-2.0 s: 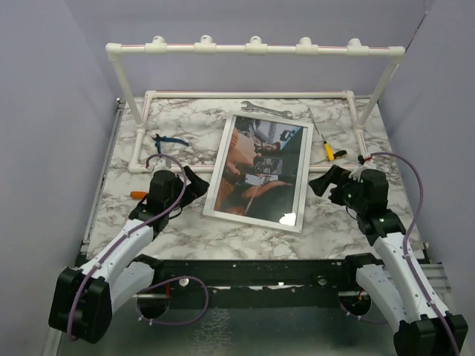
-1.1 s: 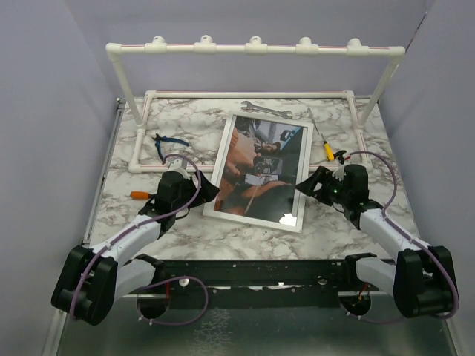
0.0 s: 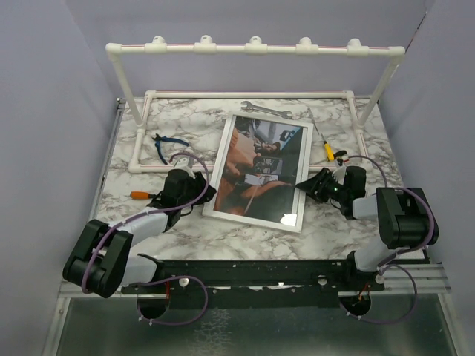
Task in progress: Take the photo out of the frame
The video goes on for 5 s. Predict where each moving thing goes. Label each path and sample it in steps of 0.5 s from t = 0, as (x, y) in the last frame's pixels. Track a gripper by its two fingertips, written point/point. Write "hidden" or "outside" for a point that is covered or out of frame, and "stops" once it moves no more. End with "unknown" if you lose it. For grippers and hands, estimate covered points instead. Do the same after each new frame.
robot's left gripper: (209, 191)/(216, 190) (209, 191)/(216, 190) (215, 182)/(234, 181) (252, 190)/(274, 203) (281, 207)/(301, 230) (285, 208)/(303, 229) (286, 210)/(299, 224) (285, 215)/(286, 217) stops
robot's right gripper: (297, 185)/(301, 189) (300, 184)/(302, 186) (305, 175)/(308, 176) (307, 173)/(310, 175) (308, 169)/(310, 172) (308, 169)/(310, 171) (309, 168)/(311, 171) (307, 157)/(315, 168) (307, 149)/(316, 161) (303, 150)/(311, 159) (303, 152)/(306, 155)

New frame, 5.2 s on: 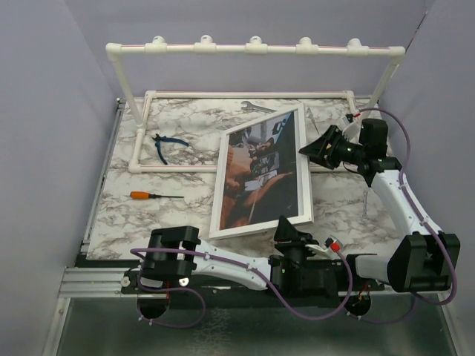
white picture frame: (262, 171) (269, 167) (276, 163) (285, 160) (304, 157) (323, 153) (334, 156) (328, 154) (317, 154) (306, 154) (297, 155)
robot's left gripper: (284, 218)/(286, 220) (285, 220)/(286, 222) (290, 219)/(301, 228) (295, 213)/(321, 233) (270, 183)/(301, 197) (252, 180)/(278, 182) (249, 186)/(272, 187) (235, 180)/(257, 178) (239, 176)/(257, 173) (280, 173)/(295, 171) (284, 173)/(301, 168)
robot's right gripper: (301, 151)/(308, 158) (300, 158)/(304, 162) (304, 157)/(307, 159) (317, 144)/(320, 145) (332, 137)/(335, 138) (345, 128)/(349, 129) (360, 130)/(365, 132) (331, 130)/(337, 130) (306, 131)/(311, 131) (289, 130)/(296, 130) (277, 134)/(284, 134)

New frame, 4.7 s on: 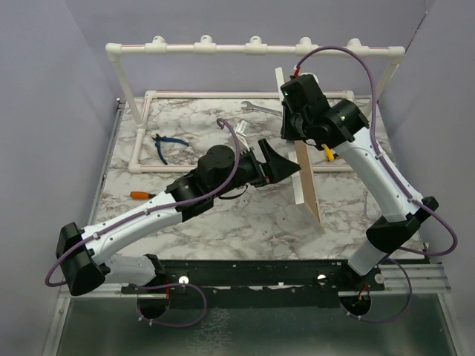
white picture frame: (301, 154) (292, 156) (292, 176) (289, 186) (289, 186) (289, 186) (280, 183) (266, 182) stops
robot's left gripper: (282, 171)/(299, 167) (281, 176)/(295, 172) (252, 196)/(255, 195) (235, 206)/(244, 202) (239, 210)/(253, 206) (241, 208)/(252, 204) (231, 194)/(236, 192) (213, 189)/(221, 186) (209, 188)/(222, 185) (198, 188)/(217, 181) (192, 195)/(215, 187)
robot's right gripper: (285, 131)/(291, 131) (267, 138)/(279, 138) (271, 137)/(287, 138) (289, 165)/(304, 167) (322, 167)/(334, 173) (324, 168)/(335, 174) (325, 169)/(336, 175) (314, 176)/(326, 180) (310, 180)/(320, 184) (322, 162)/(334, 167) (326, 144)/(337, 149)

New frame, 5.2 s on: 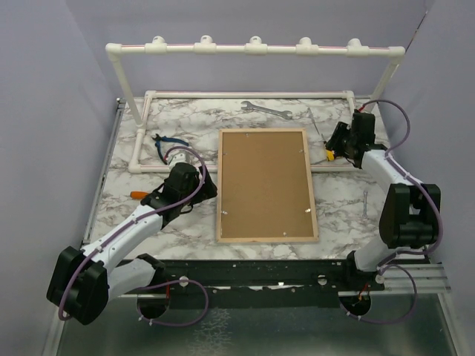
yellow-handled screwdriver: (327, 148) (327, 148) (328, 147) (329, 145) (314, 151) (291, 162) (269, 174) (263, 176) (261, 176) (263, 169) (262, 165)
robot's left gripper: (193, 195)/(215, 188) (197, 191)/(219, 185) (198, 191)/(220, 185) (198, 190)/(220, 184) (220, 174)/(238, 168) (248, 167)/(257, 160) (255, 170)/(262, 163) (256, 169)/(259, 165) (256, 169)/(256, 169) (257, 159)/(257, 159) (255, 157)/(255, 157)
robot's right gripper: (328, 145)/(338, 149) (328, 147)/(339, 150) (325, 147)/(335, 148) (327, 149)/(329, 150) (315, 139)/(317, 139) (274, 166)/(275, 165) (263, 176)/(264, 175) (259, 180)/(260, 179) (259, 187)/(267, 178) (264, 176)/(271, 166) (265, 165)/(270, 159)

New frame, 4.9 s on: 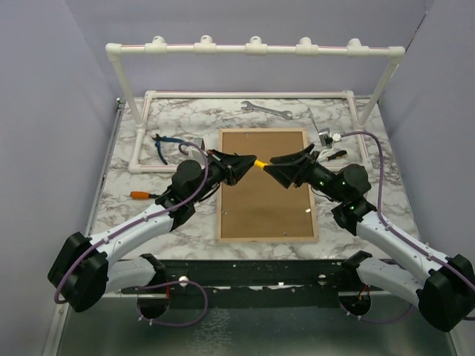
yellow-handled screwdriver: (262, 165) (262, 165) (262, 165) (263, 165) (270, 165) (268, 177) (257, 196) (246, 206) (243, 210) stops
robot's left gripper: (256, 157)/(256, 157) (255, 157)/(255, 157) (256, 158)/(256, 158) (256, 159)/(256, 159) (253, 167)/(255, 158) (219, 175)/(230, 168) (207, 189)/(224, 185) (208, 193)/(223, 190) (211, 193)/(223, 191) stops
robot's right gripper: (265, 165)/(271, 158) (263, 164)/(267, 160) (262, 165)/(265, 162) (262, 166)/(263, 165) (267, 165)/(268, 165) (272, 171)/(274, 171) (257, 196)/(259, 196) (245, 205)/(247, 204) (241, 214)/(242, 213) (241, 211)/(243, 210) (245, 209)/(247, 208)

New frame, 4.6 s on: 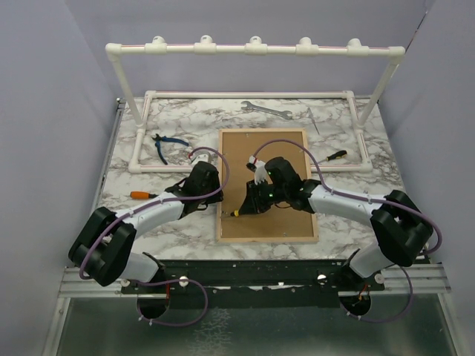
yellow-handled screwdriver: (241, 212) (243, 211) (244, 210) (242, 211) (242, 208) (246, 201) (250, 187) (245, 167) (241, 154) stops
robot's left gripper: (213, 195)/(222, 193) (213, 196)/(221, 194) (214, 195)/(222, 194) (216, 196)/(222, 195) (219, 196)/(221, 195) (219, 196)/(221, 195) (216, 199)/(219, 198) (210, 197)/(220, 195) (208, 186)/(218, 184) (213, 184)/(221, 183) (215, 186)/(219, 185)
robot's right gripper: (241, 211)/(243, 210) (245, 209)/(246, 208) (243, 211)/(245, 210) (242, 211)/(244, 210) (242, 207)/(244, 206) (246, 200)/(248, 199) (250, 190)/(252, 189) (245, 164)/(247, 163) (239, 154)/(241, 153) stops

